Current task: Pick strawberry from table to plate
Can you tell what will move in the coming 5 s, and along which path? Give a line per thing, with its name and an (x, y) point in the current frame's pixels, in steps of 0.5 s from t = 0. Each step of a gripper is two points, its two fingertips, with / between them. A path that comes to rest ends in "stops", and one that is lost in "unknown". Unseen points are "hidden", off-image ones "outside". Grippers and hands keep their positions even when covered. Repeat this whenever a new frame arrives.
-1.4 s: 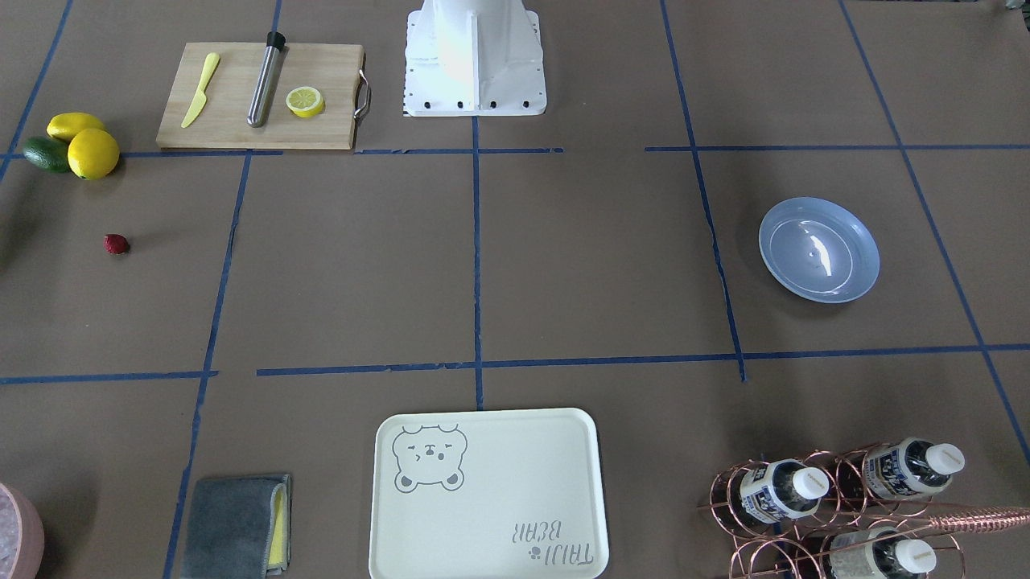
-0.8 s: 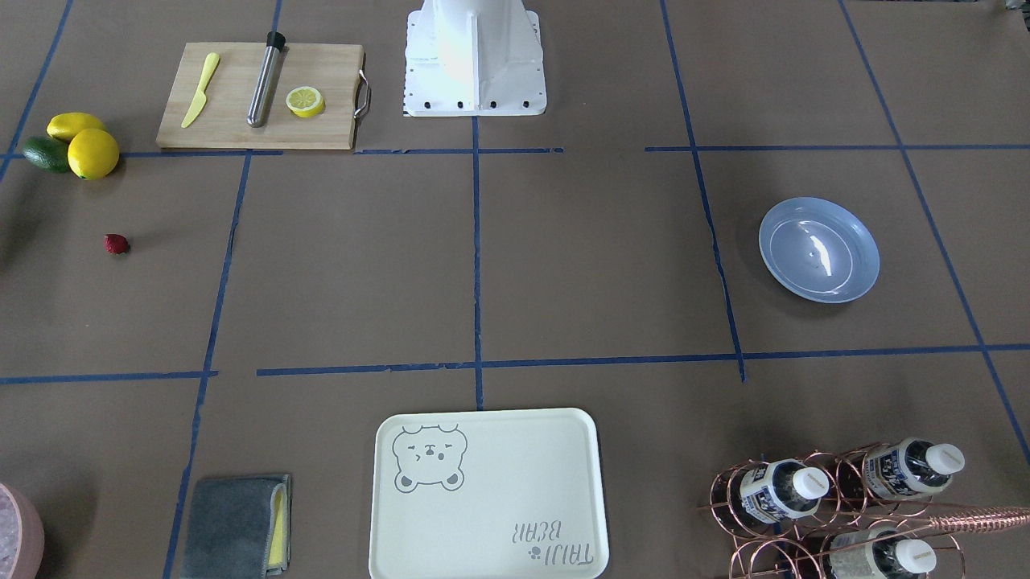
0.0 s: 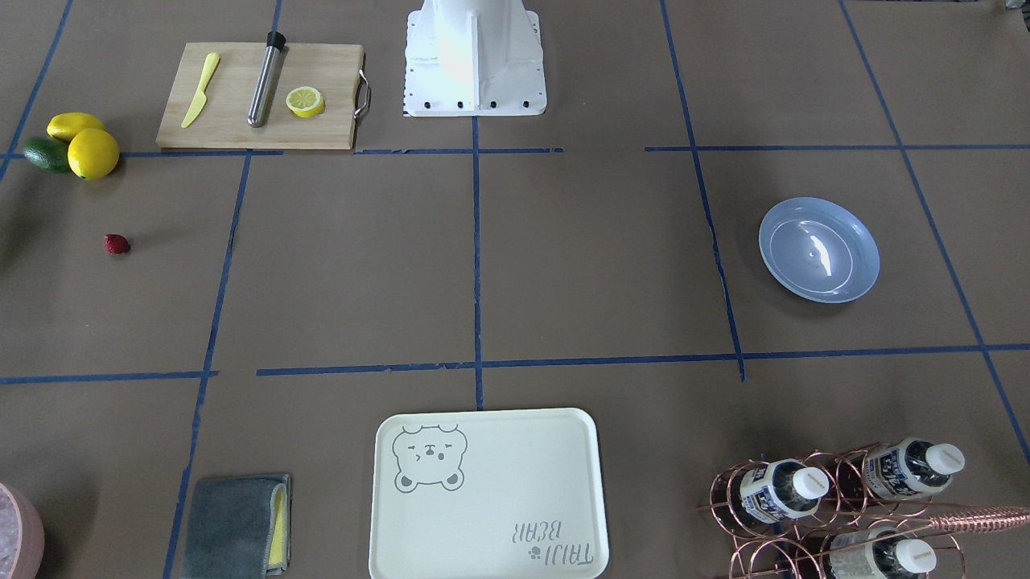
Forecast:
blue plate: (819, 249) (819, 249) (819, 249) (819, 249) (817, 249) (749, 248) (681, 246) (613, 244) (565, 243) (517, 242) (469, 241)
robot's left gripper: outside (1019, 252)/(962, 232) (919, 276)/(872, 253) (900, 284)/(856, 262) (884, 282)/(850, 264) (862, 274)/(856, 271) (809, 269)/(806, 268) (676, 249)/(674, 249) (534, 236)/(531, 235) (516, 240)/(513, 239) (519, 240)/(517, 240)

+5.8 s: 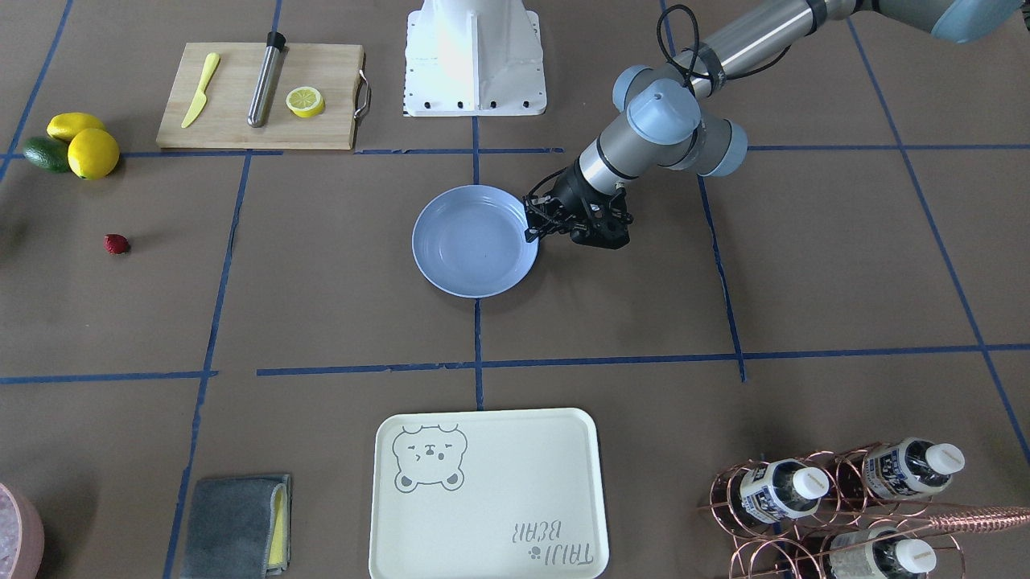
red strawberry: (116, 244) (116, 244) (116, 244) (116, 244) (116, 244) (116, 244) (120, 242) (125, 239) (209, 235) (330, 232) (402, 233)
robot's left gripper: (529, 239)/(526, 238) (546, 238)/(516, 233) (549, 228)/(514, 220) (557, 235)/(521, 226) (561, 238)/(525, 230) (561, 239)/(525, 230) (563, 239)/(527, 231) (562, 238)/(527, 230) (580, 236)/(544, 227) (685, 254)/(647, 241) (774, 265)/(734, 249)
robot's right gripper: outside outside (8, 245)/outside (106, 244)/(48, 244) (144, 243)/(89, 243) (148, 246)/(98, 247) (146, 246)/(109, 247) (144, 245)/(125, 245) (199, 239)/(181, 239) (341, 239)/(323, 237) (447, 248)/(429, 244)

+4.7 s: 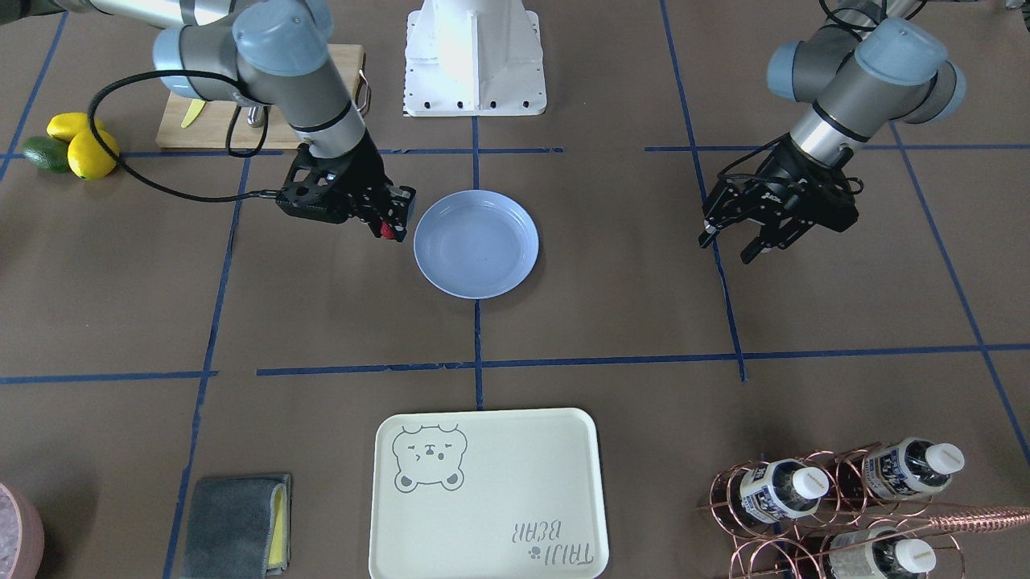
red strawberry: (386, 230) (416, 235) (445, 241) (475, 246) stops
robot's left gripper: (738, 260)/(699, 246) (783, 265)/(742, 250) (785, 265)/(744, 249) (785, 265)/(744, 250) (785, 265)/(743, 250) (785, 265)/(743, 250) (786, 266)/(744, 250) (830, 268)/(787, 250) (974, 269)/(921, 250) outside/(1015, 229) outside/(994, 194)
robot's right gripper: (401, 236)/(383, 233) (470, 256)/(452, 251) (487, 254)/(470, 249) (488, 251)/(471, 246) (487, 252)/(470, 247) (488, 252)/(468, 246) (500, 251)/(454, 238) (457, 236)/(407, 222) (292, 228)/(234, 218) (54, 228)/outside outside

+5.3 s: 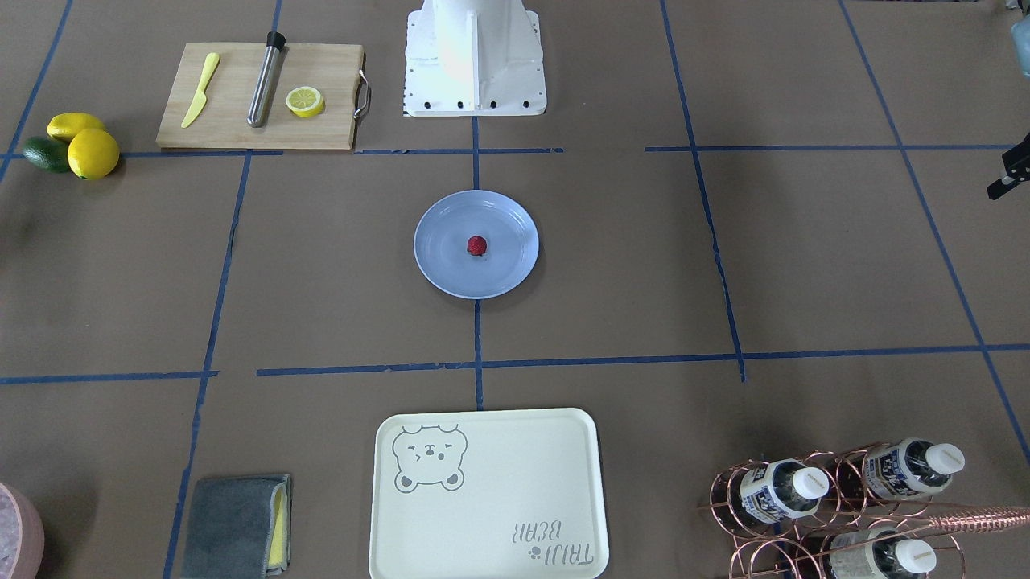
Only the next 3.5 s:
robot's left gripper: outside/(991, 196) outside/(999, 205) outside/(1007, 208) outside/(1010, 210) outside/(1010, 209) outside/(1016, 204) outside/(1018, 203) outside/(1011, 189)

